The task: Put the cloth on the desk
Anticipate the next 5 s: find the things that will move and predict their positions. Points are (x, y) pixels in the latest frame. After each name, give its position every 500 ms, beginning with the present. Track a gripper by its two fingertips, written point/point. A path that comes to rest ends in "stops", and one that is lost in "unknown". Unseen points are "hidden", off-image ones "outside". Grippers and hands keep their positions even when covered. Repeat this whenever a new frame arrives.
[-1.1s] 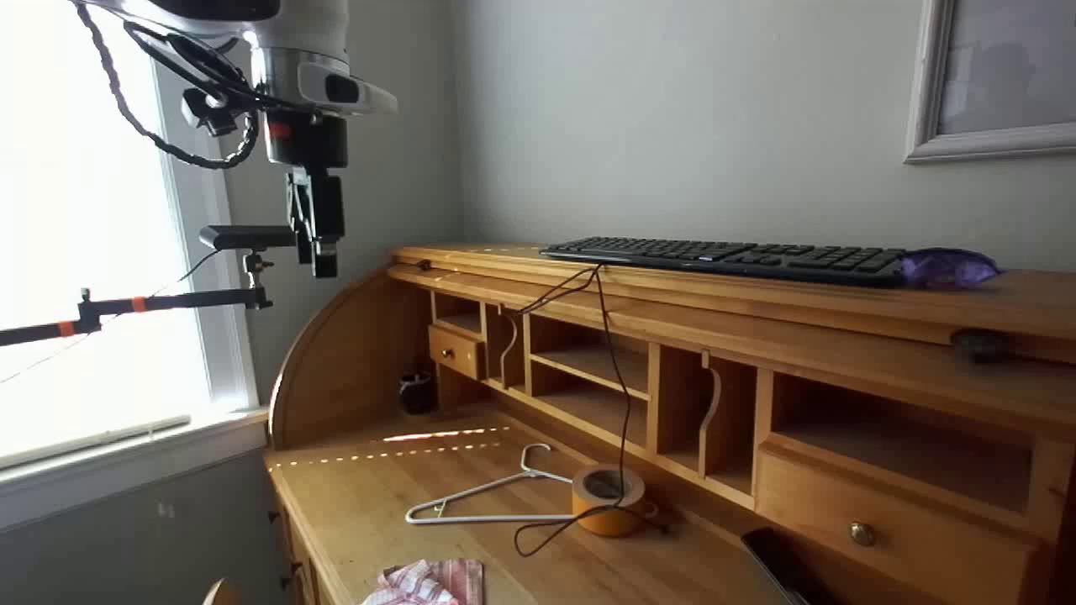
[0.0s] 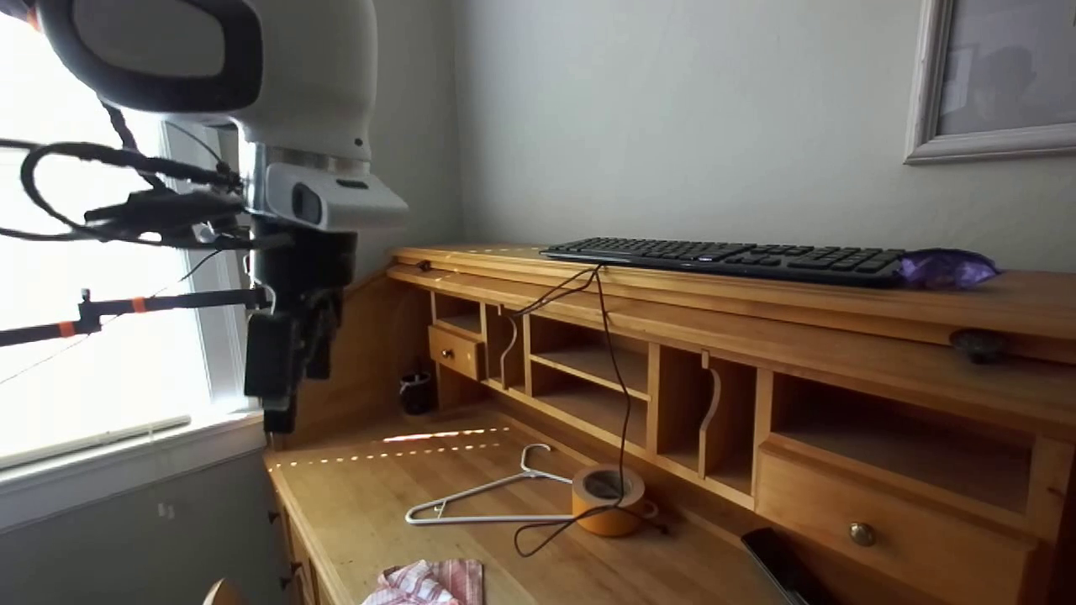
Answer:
gripper: (281, 428)/(315, 379) (293, 500)/(334, 437) (278, 548)/(332, 475) outside outside outside outside outside outside outside outside

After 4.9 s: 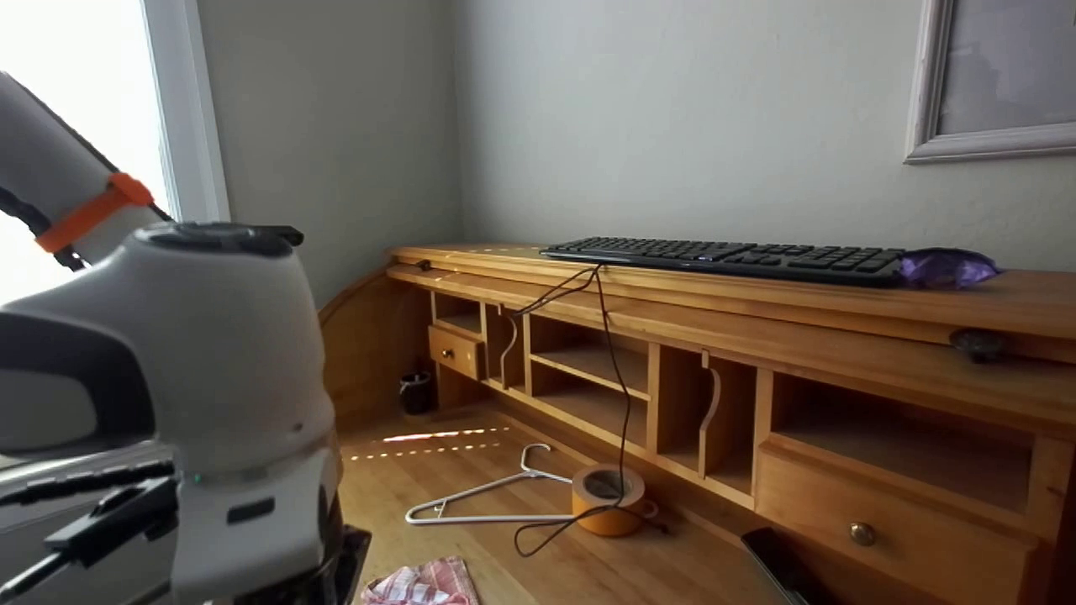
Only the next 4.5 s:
red and white striped cloth: (420, 586) (437, 505) (449, 476) (441, 506) (433, 535) (437, 546) stops
gripper: outside (395, 401)/(397, 397) (418, 301)/(418, 298) (387, 388)/(387, 386) (353, 453)/(353, 451) (352, 479)/(351, 477) (374, 482)/(370, 470) (367, 488)/(363, 450) (385, 486)/(391, 434) (357, 500)/(373, 437)

